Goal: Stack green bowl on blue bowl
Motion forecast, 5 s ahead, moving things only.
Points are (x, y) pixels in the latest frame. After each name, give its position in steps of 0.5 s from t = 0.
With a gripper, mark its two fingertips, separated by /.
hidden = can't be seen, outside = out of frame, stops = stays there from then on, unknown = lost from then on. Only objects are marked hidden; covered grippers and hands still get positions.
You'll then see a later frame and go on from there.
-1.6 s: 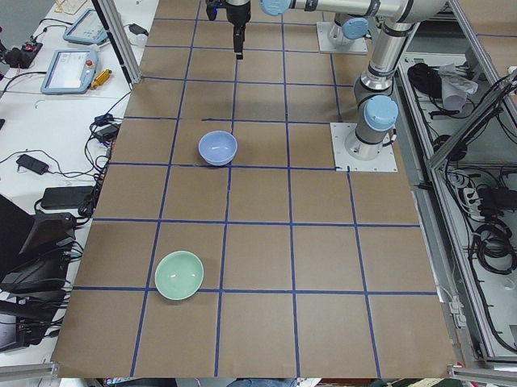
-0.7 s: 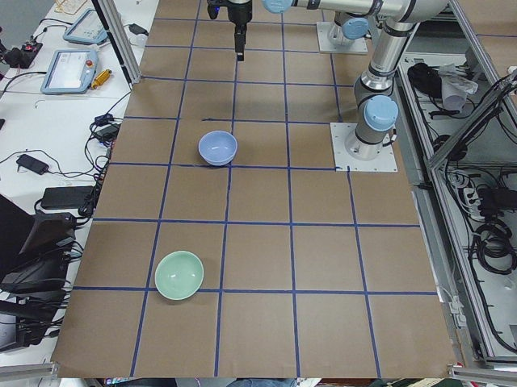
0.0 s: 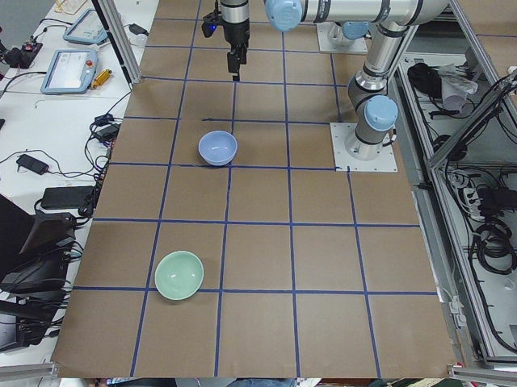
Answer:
robot's left gripper: (237, 77)/(243, 62) (234, 124)/(243, 105) (225, 166)/(241, 147) (217, 213)/(238, 196) (200, 246)/(226, 233) (194, 265)/(221, 257) (194, 271)/(220, 265) (194, 274)/(220, 268) (196, 274)/(216, 270) (200, 274)/(211, 271) (205, 273)/(206, 272)

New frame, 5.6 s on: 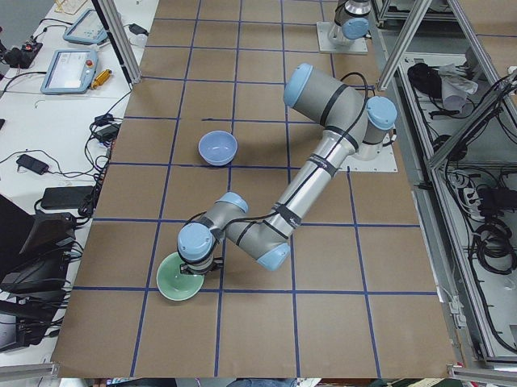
green bowl: (180, 276) (176, 249) (171, 223) (174, 187) (185, 157) (200, 144) (215, 130) (216, 137) (217, 143) stops
robot's left gripper: (205, 272)/(206, 272) (201, 266)/(202, 266) (195, 230)/(196, 230) (200, 176)/(201, 176) (217, 141)/(218, 141) (231, 133)/(233, 133) (236, 133)/(237, 133) (236, 134)/(237, 134) (230, 134)/(242, 135) (221, 123)/(244, 119) (220, 87)/(239, 76)

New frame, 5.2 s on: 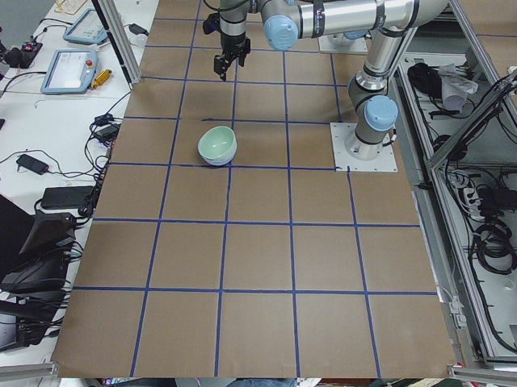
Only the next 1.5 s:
robot's left gripper: (223, 81)/(240, 68) (232, 72)/(243, 57) (243, 68)/(248, 52) (248, 66)/(250, 49)

